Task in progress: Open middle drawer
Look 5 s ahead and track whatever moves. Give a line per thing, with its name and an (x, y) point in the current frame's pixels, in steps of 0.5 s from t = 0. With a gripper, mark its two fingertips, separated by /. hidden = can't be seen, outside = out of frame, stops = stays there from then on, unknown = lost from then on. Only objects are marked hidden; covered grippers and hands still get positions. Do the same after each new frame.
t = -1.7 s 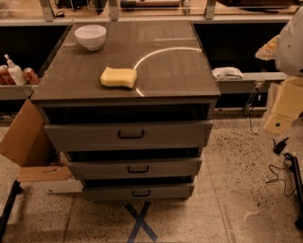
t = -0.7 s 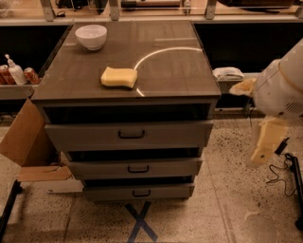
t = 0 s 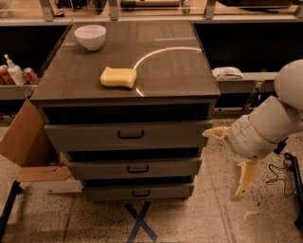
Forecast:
robot gripper: (203, 134)/(235, 199) (202, 137)/(234, 201) (199, 149)/(229, 209) (190, 167)/(217, 222) (185, 172)/(211, 224) (183, 168)/(205, 219) (179, 159)/(196, 208) (178, 159)/(195, 206) (176, 156)/(191, 203) (176, 155)/(187, 200) (173, 154)/(182, 199)

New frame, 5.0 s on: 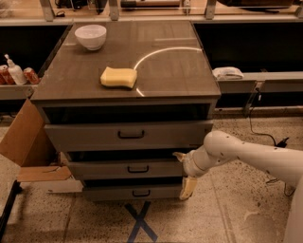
grey drawer with black handle: (135, 165) (135, 165) (135, 165) (135, 166) (135, 167) (135, 168) (135, 170) (135, 171) (135, 172) (135, 174) (135, 175)
robot gripper: (173, 154)/(182, 199) (171, 154)/(178, 198) (171, 155)/(175, 198) (171, 156)/(174, 195) (172, 158)/(173, 189) (172, 161)/(172, 182) (172, 164)/(172, 180) (172, 166)/(172, 180) (172, 166)/(172, 180) (173, 159)/(175, 196) (172, 157)/(176, 202)

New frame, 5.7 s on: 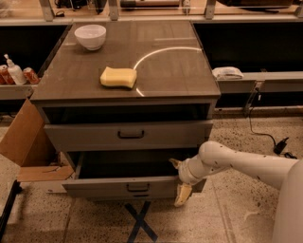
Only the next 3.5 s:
grey drawer with black handle: (135, 175) (135, 175) (134, 177) (134, 184) (134, 188) (134, 189) stops
robot gripper: (170, 160)/(177, 206) (165, 168)/(172, 207) (164, 177)/(168, 203) (166, 192)/(169, 208) (166, 201)/(168, 215) (166, 203)/(167, 217) (165, 204)/(166, 218) (164, 206)/(167, 228)

